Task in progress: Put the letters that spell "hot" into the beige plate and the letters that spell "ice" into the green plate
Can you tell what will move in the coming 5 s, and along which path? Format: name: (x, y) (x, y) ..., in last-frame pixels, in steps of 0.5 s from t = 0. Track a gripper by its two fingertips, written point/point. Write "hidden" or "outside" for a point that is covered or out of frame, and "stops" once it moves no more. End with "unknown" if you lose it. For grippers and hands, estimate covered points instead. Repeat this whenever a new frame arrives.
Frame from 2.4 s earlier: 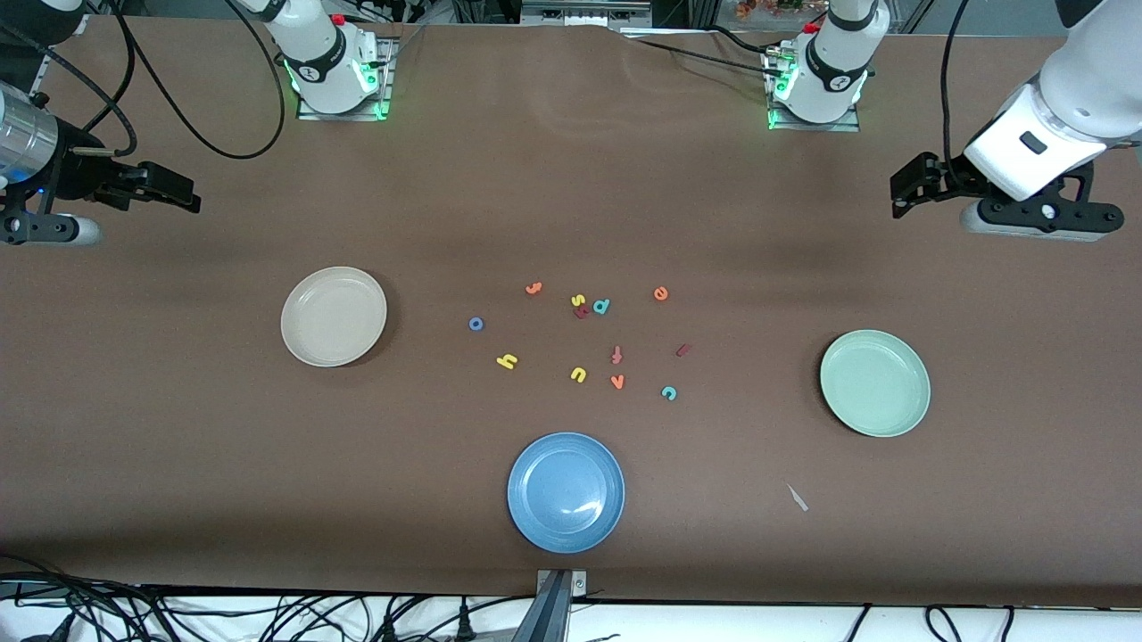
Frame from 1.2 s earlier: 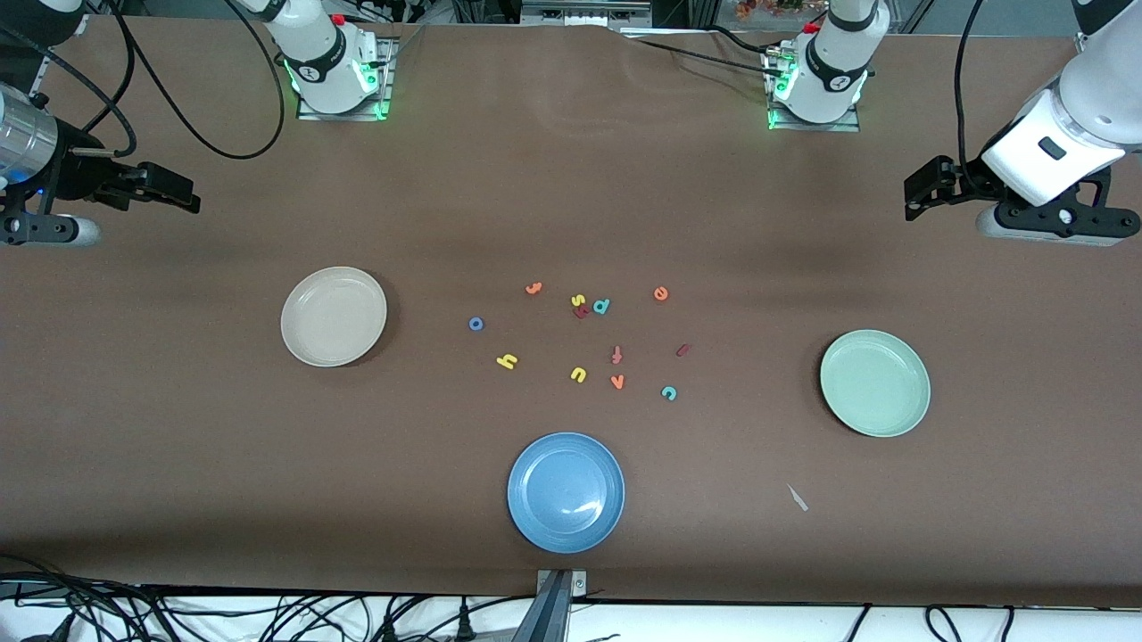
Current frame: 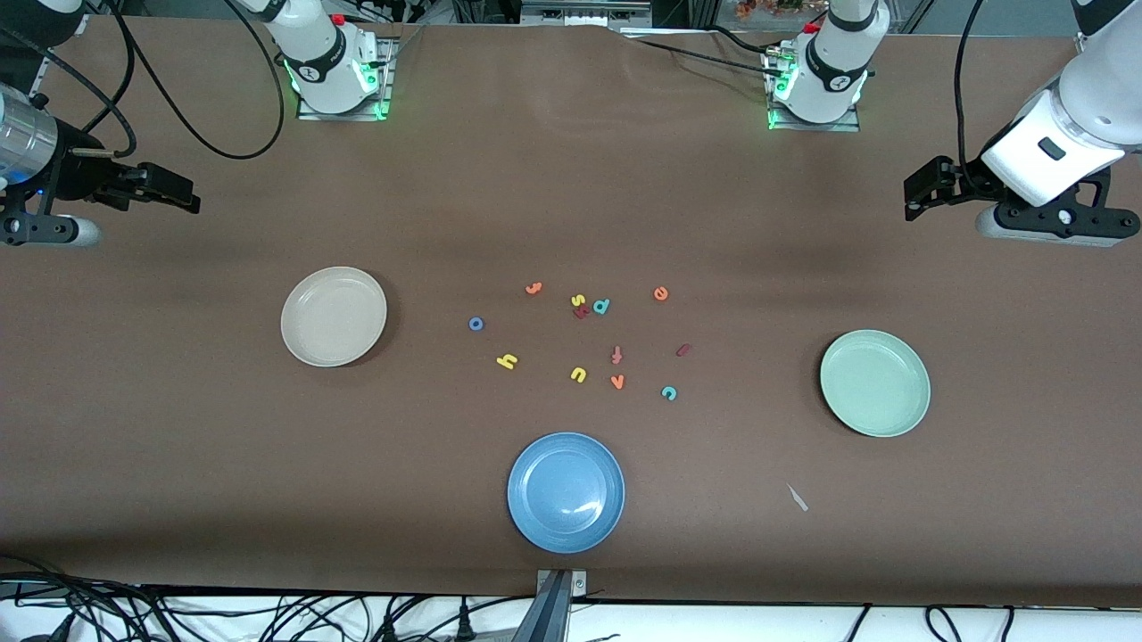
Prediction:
robot's right gripper: (132, 205)/(196, 207) (136, 206)/(200, 208) (141, 208)/(205, 209) (144, 208)/(208, 209) (144, 208)/(208, 209) (144, 208)/(208, 209) (144, 208)/(208, 209) (144, 208)/(208, 209) (144, 208)/(208, 209) (144, 208)/(209, 209) (176, 213)/(240, 213)

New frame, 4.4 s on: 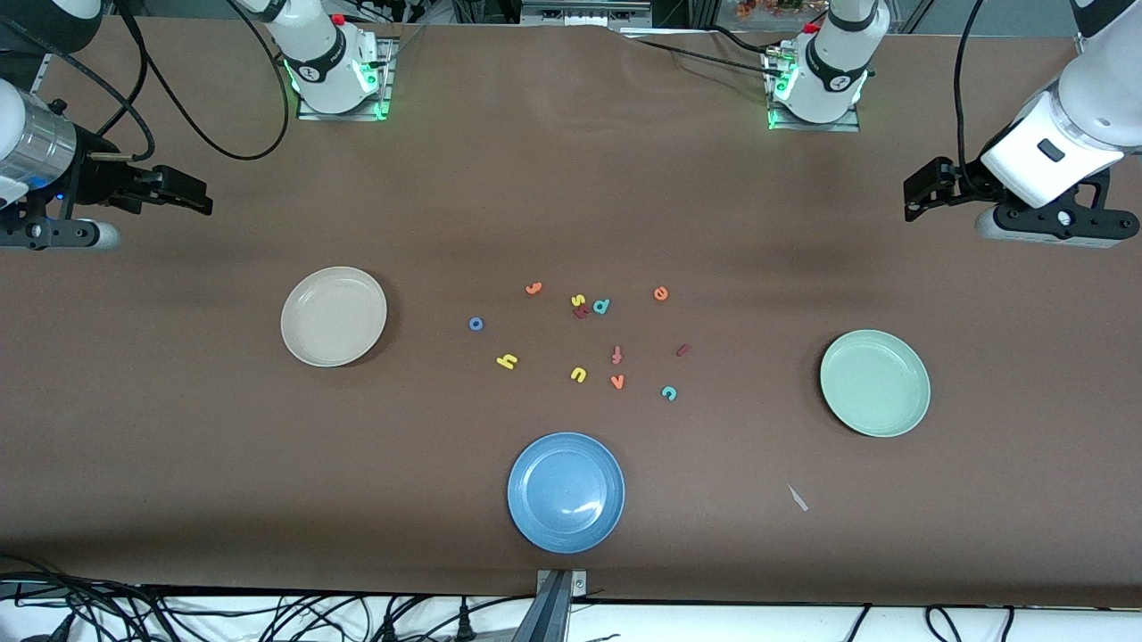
robot's left gripper: (909, 214)/(981, 221) (909, 214)/(981, 221) (904, 214)/(975, 221) (814, 224)/(878, 240) (733, 279)/(787, 300) (690, 321)/(737, 340) (672, 337)/(708, 355) (673, 339)/(696, 353) (680, 348)/(684, 350) (725, 348)/(728, 350) (836, 366)/(839, 368)
robot's right gripper: (144, 208)/(208, 209) (165, 210)/(230, 210) (283, 248)/(344, 256) (366, 268)/(420, 283) (425, 293)/(472, 302) (439, 309)/(485, 306) (447, 322)/(492, 316) (455, 323)/(491, 317) (462, 320)/(482, 317) stops

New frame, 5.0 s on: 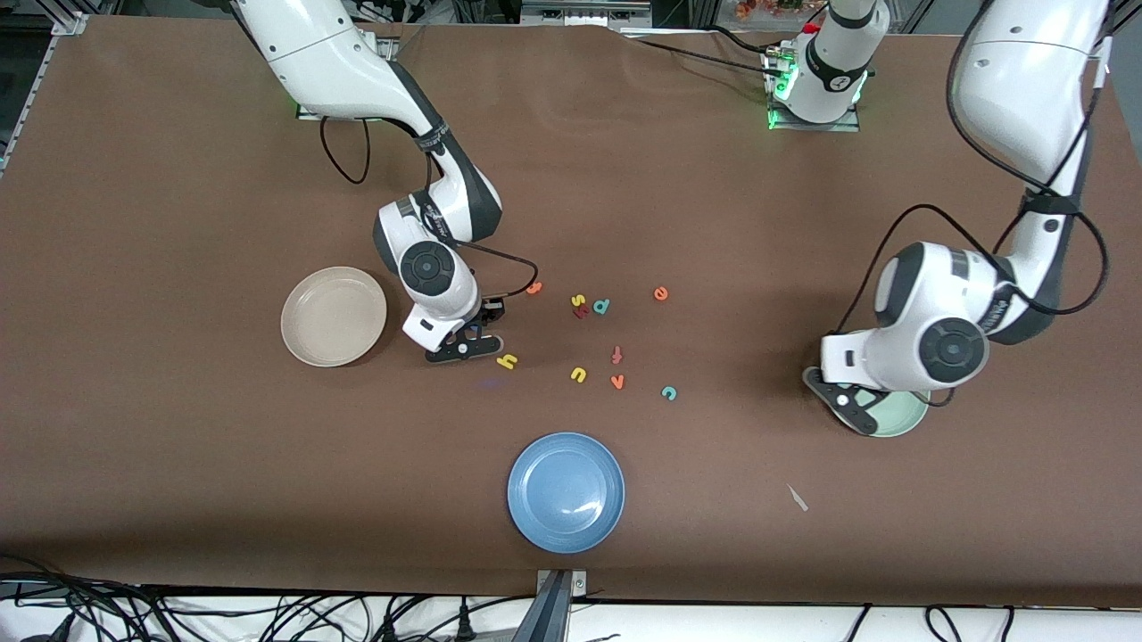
robot's left gripper: (834, 365)/(837, 368) (862, 361)/(865, 363) (853, 355)/(872, 373) (781, 319)/(819, 353) (680, 291)/(730, 298) (628, 296)/(671, 281) (633, 298)/(669, 282) (642, 296)/(663, 287) (654, 298)/(665, 293) (700, 310)/(712, 306) (780, 326)/(794, 324)
robot's right gripper: (462, 325)/(482, 322) (465, 327)/(481, 324) (466, 327)/(479, 325) (404, 329)/(419, 327) (335, 321)/(348, 318) (336, 327)/(379, 310) (406, 309)/(454, 311) (476, 288)/(513, 314) (510, 282)/(539, 315) (521, 277)/(546, 311) (520, 277)/(545, 311)

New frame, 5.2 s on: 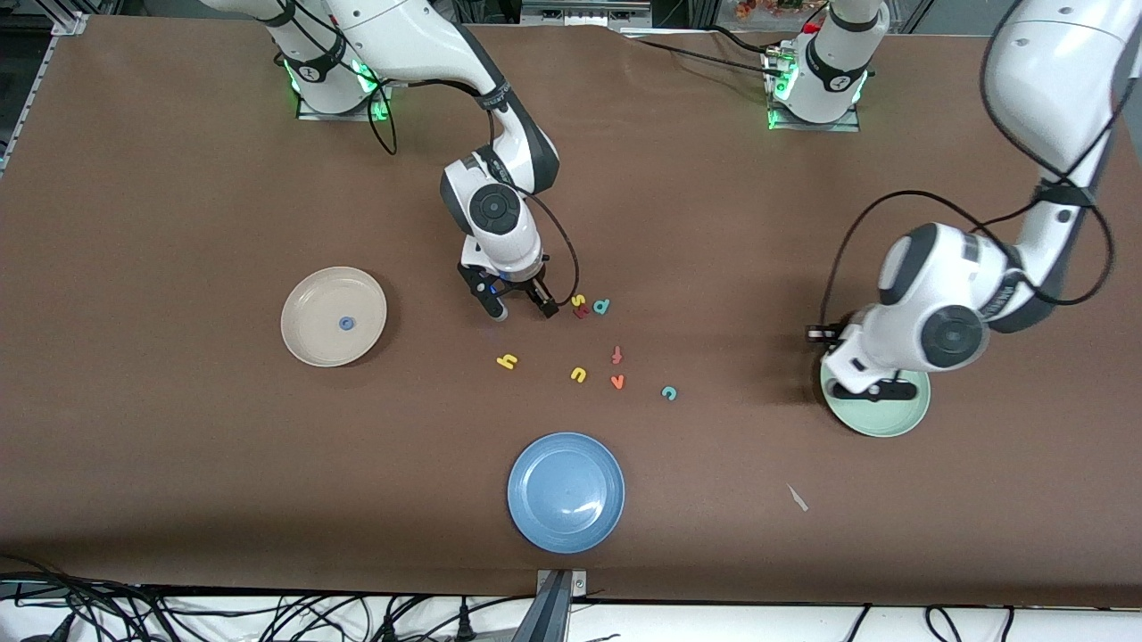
robot's left gripper: (822, 333)/(836, 333) (885, 362)/(898, 365) (880, 377)/(908, 385) (809, 354)/(856, 380) (714, 339)/(755, 371) (668, 359)/(706, 392) (653, 380)/(687, 410) (658, 383)/(683, 407) (666, 389)/(675, 398) (723, 376)/(733, 385) (845, 378)/(855, 387)
robot's right gripper: (522, 278)/(546, 310) (532, 289)/(540, 300) (531, 292)/(537, 299) (467, 286)/(476, 289) (386, 282)/(396, 283) (335, 295)/(344, 294) (323, 311)/(352, 305) (377, 322)/(423, 303) (426, 349)/(465, 321) (455, 359)/(491, 328) (471, 366)/(506, 335)

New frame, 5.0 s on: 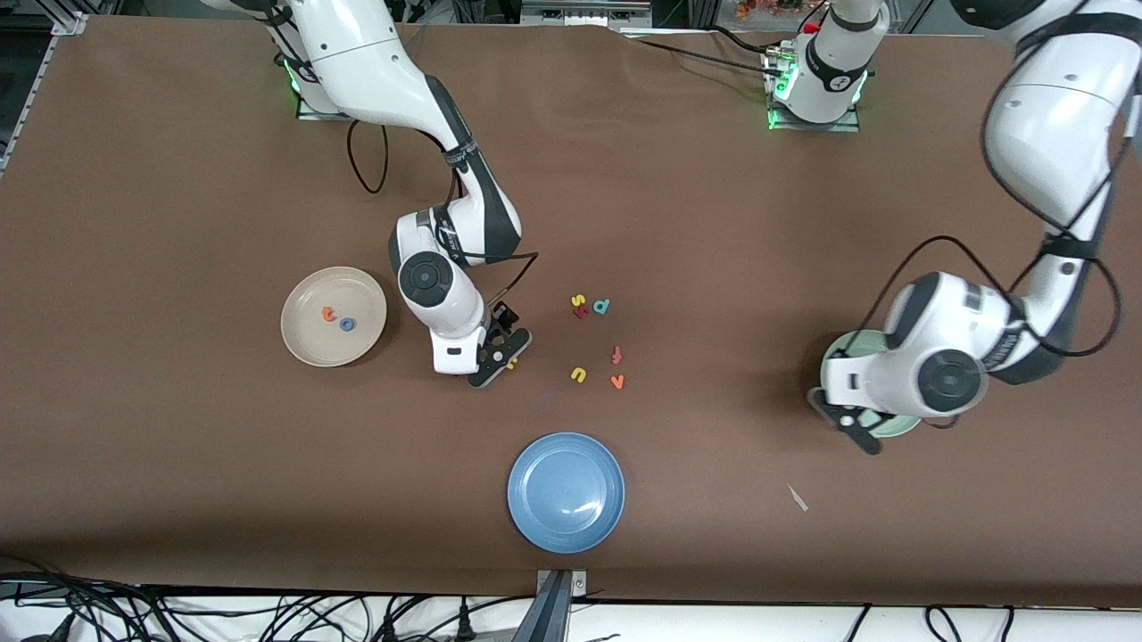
yellow letter h: (507, 360) hidden hidden hidden hidden hidden hidden hidden hidden (334, 312) hidden
robot's left gripper: (843, 378)/(853, 387) (857, 377)/(866, 386) (836, 366)/(865, 399) (843, 325)/(882, 368) (915, 272)/(974, 312) (940, 288)/(1003, 319) (944, 286)/(1015, 301) (938, 246)/(1008, 256) (942, 232)/(1012, 242) stops
robot's right gripper: (471, 366)/(505, 335) (480, 375)/(512, 343) (492, 378)/(519, 350) (494, 377)/(520, 350) (499, 374)/(517, 354) (506, 368)/(517, 356) (508, 365)/(517, 355) (465, 359)/(475, 350) (380, 337)/(392, 330) (325, 314)/(344, 310) (320, 311)/(367, 321)

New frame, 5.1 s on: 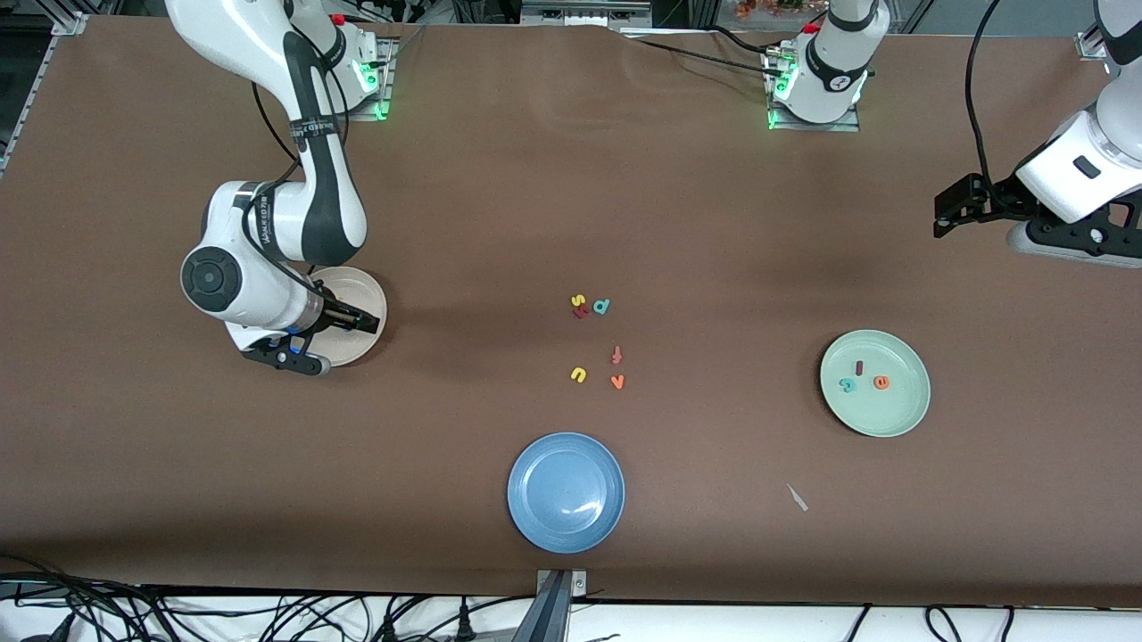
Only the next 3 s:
robot's right gripper: (322, 313)/(369, 325) (306, 312)/(352, 328) (262, 312)/(310, 324) (200, 269)/(258, 273) (130, 204)/(198, 205) (117, 192)/(186, 192) (125, 201)/(194, 202)

